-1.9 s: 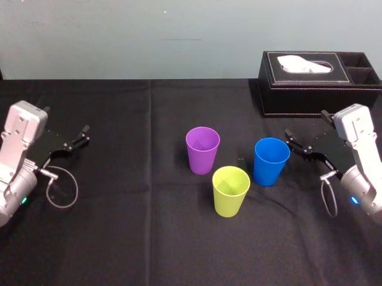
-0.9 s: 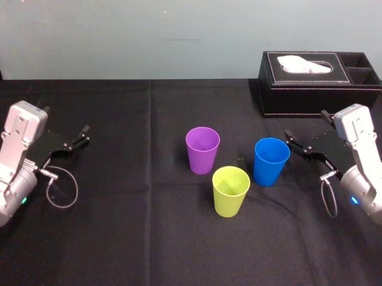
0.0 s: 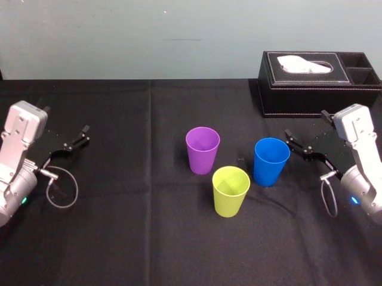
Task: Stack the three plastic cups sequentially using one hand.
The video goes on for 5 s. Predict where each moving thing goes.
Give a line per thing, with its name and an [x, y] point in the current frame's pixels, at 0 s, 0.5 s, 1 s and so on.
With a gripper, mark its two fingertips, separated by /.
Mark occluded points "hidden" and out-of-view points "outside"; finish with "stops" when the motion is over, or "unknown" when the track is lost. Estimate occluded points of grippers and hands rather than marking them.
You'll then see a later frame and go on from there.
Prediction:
robot's right gripper: [287, 130]/[320, 114] [287, 130]/[320, 114] [289, 126]/[323, 109] [306, 114]/[343, 101] [299, 165]/[332, 149] [276, 180]/[307, 165] [264, 177]/[294, 163] [258, 169]/[288, 155] [250, 160]/[280, 147] [249, 159]/[279, 146] [253, 157]/[276, 147]

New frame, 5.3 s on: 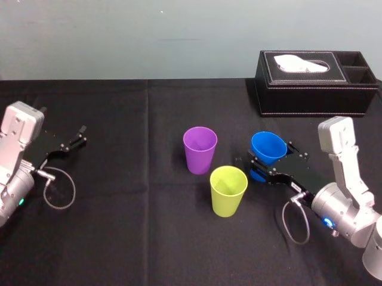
blue plastic cup: [267, 156] [269, 129] [240, 117] [211, 106] [206, 114] [205, 118] [204, 121] [204, 121] [203, 132] [202, 146] [202, 146]
robot's right gripper: [252, 152]/[274, 142] [253, 125]/[275, 114] [221, 95]/[242, 84] [191, 104]/[211, 90] [187, 114]/[207, 99] [187, 117]/[206, 103] [185, 119]/[205, 105] [186, 120]/[205, 105] [186, 120]/[206, 106] [183, 123]/[209, 104] [183, 123]/[209, 103]

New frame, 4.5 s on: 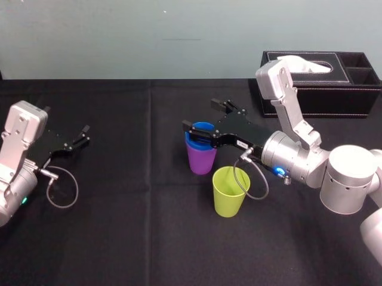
robot's right gripper: [183, 123]/[209, 104] [183, 123]/[209, 103] [186, 116]/[213, 96] [207, 138]/[234, 115] [234, 183]/[260, 158] [233, 210]/[259, 186] [223, 212]/[248, 188] [217, 203]/[243, 182] [211, 194]/[238, 173] [211, 194]/[237, 173] [213, 191]/[234, 175]

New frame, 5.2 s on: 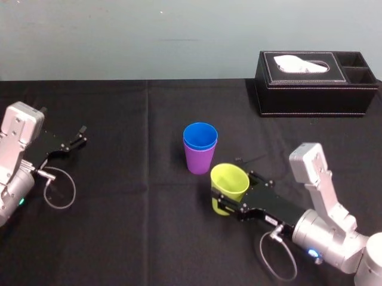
lime green plastic cup: [228, 188] [232, 163] [220, 135] [208, 116] [202, 115] [201, 123] [202, 129] [202, 132] [202, 135] [202, 138] [203, 141]
robot's right gripper: [214, 190]/[234, 174] [217, 164]/[237, 146] [208, 128]/[229, 112] [190, 115]/[210, 99] [184, 115]/[203, 99] [186, 123]/[205, 108] [187, 130]/[205, 115] [186, 132]/[205, 118] [183, 135]/[209, 115] [184, 129]/[210, 109] [201, 116]/[230, 98]

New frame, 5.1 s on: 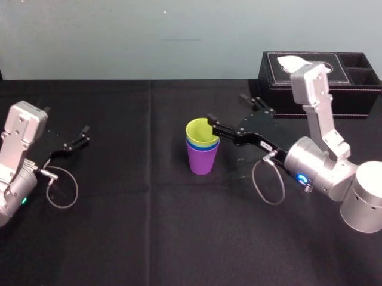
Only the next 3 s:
robot's right gripper: [207, 116]/[237, 98] [237, 119]/[270, 106] [241, 124]/[275, 112] stops

